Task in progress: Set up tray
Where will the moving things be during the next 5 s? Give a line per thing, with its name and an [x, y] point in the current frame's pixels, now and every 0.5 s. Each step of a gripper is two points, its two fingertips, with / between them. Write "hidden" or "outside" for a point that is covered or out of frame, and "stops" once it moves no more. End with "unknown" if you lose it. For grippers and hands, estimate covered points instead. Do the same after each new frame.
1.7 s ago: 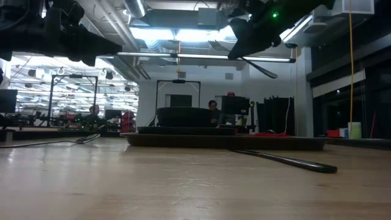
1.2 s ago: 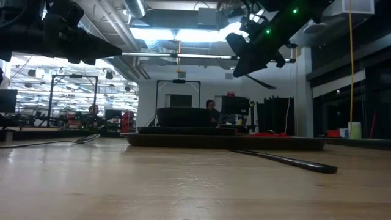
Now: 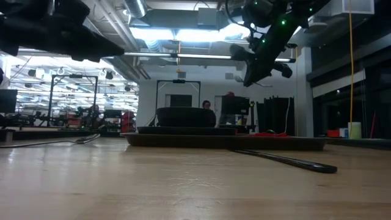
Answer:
metal fork: [252, 82] [253, 96] [253, 110] [254, 123] [254, 129] [254, 131] [254, 133] [254, 133] hidden hidden hidden
robot's right gripper: [244, 87]/[245, 87] [250, 85]/[251, 85] [250, 110]/[251, 110] [250, 127]/[252, 127] [250, 134]/[251, 134] [250, 136]/[251, 137] [250, 137]/[252, 137] [250, 137]/[252, 137] [250, 139]/[251, 139] [246, 141]/[248, 141] [247, 136]/[248, 136]

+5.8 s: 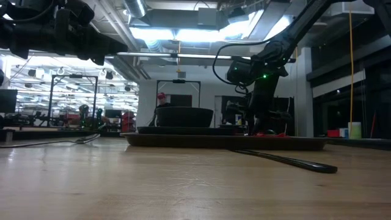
robot's left gripper: [128, 48]/[127, 48] [128, 48]/[127, 48] [128, 48]/[127, 48] [128, 48]/[127, 48] [127, 47]/[127, 47] [127, 49]/[127, 49] [123, 67]/[123, 67] [120, 81]/[120, 80] [117, 90]/[117, 90] [106, 106]/[106, 106] [105, 107]/[105, 106]
robot's right gripper: [248, 138]/[250, 139] [248, 139]/[250, 139] [247, 138]/[251, 139] [247, 137]/[253, 138] [250, 114]/[255, 115] [254, 99]/[255, 99] [234, 99]/[234, 100] [228, 93]/[228, 94] stops

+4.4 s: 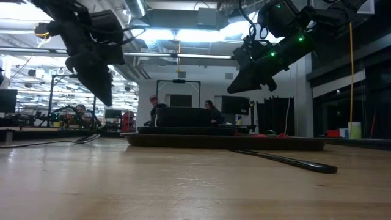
robot's left gripper: [111, 105]/[111, 105] [105, 107]/[105, 107] [107, 107]/[104, 106] [97, 123]/[91, 123] [95, 132]/[87, 132] [89, 144]/[81, 144] [88, 144]/[82, 144] [90, 138]/[84, 136] [88, 140]/[82, 138] [87, 142]/[80, 140] [84, 140]/[83, 140]

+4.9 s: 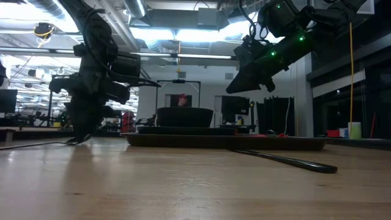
metal spoon: [48, 143] [61, 136] [86, 114] [120, 83] [153, 52] [164, 55] [175, 58] [182, 59] stops
robot's left gripper: [85, 141]/[82, 140] [94, 134]/[94, 134] [115, 109]/[115, 109] [144, 74]/[144, 74] [160, 25]/[160, 25] [166, 21]/[167, 21] [163, 30]/[164, 29] [171, 36]/[171, 36] [171, 35]/[171, 35] [169, 33]/[169, 33] [170, 36]/[170, 36]
robot's right gripper: [226, 93]/[226, 93] [226, 93]/[226, 93] [226, 93]/[227, 93] [226, 93]/[226, 93] [223, 86]/[223, 87] [219, 68]/[220, 68] [206, 49]/[206, 49] [182, 57]/[183, 57] [181, 52]/[186, 52] [181, 55]/[188, 56] [180, 56]/[187, 56]

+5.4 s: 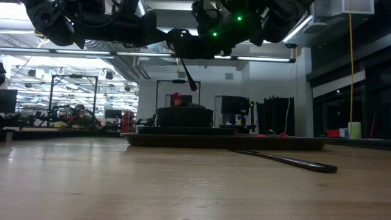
metal spoon: [181, 59] [182, 59] [183, 59] [184, 59] [185, 58] [186, 58] [186, 58] [185, 57] [185, 55] [192, 46] [203, 41]
robot's left gripper: [169, 36]/[169, 36] [168, 35]/[168, 35] [167, 36]/[167, 36] [170, 38]/[170, 38] [171, 36]/[171, 36] [170, 36]/[170, 36] [171, 34]/[172, 34] [170, 34]/[174, 33] [158, 25]/[164, 25] [153, 21]/[156, 20] [145, 26]/[145, 25]
robot's right gripper: [177, 58]/[184, 58] [177, 56]/[184, 56] [177, 56]/[184, 56] [178, 56]/[182, 56] [178, 57]/[182, 57] [180, 57]/[183, 57] [181, 57]/[182, 57] [179, 57]/[180, 57] [178, 55]/[178, 54] [183, 39]/[184, 39] [195, 35]/[197, 35]

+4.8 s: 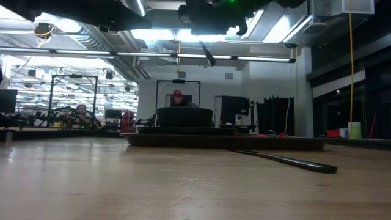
metal spoon: [199, 38] [215, 54] [236, 84] [242, 101] [242, 120] [241, 127] [242, 128] [243, 129] [242, 133] [241, 134] hidden
robot's left gripper: [151, 26]/[152, 25] [136, 32]/[135, 31] [135, 33]/[135, 33] [135, 35]/[135, 35] stops
robot's right gripper: [191, 35]/[192, 35] [208, 51]/[209, 51] [229, 81]/[230, 82] [237, 99]/[238, 99] [235, 118]/[236, 119] [235, 127]/[236, 128] [239, 131]/[240, 132] [240, 131]/[241, 132] [238, 136]/[239, 136] stops

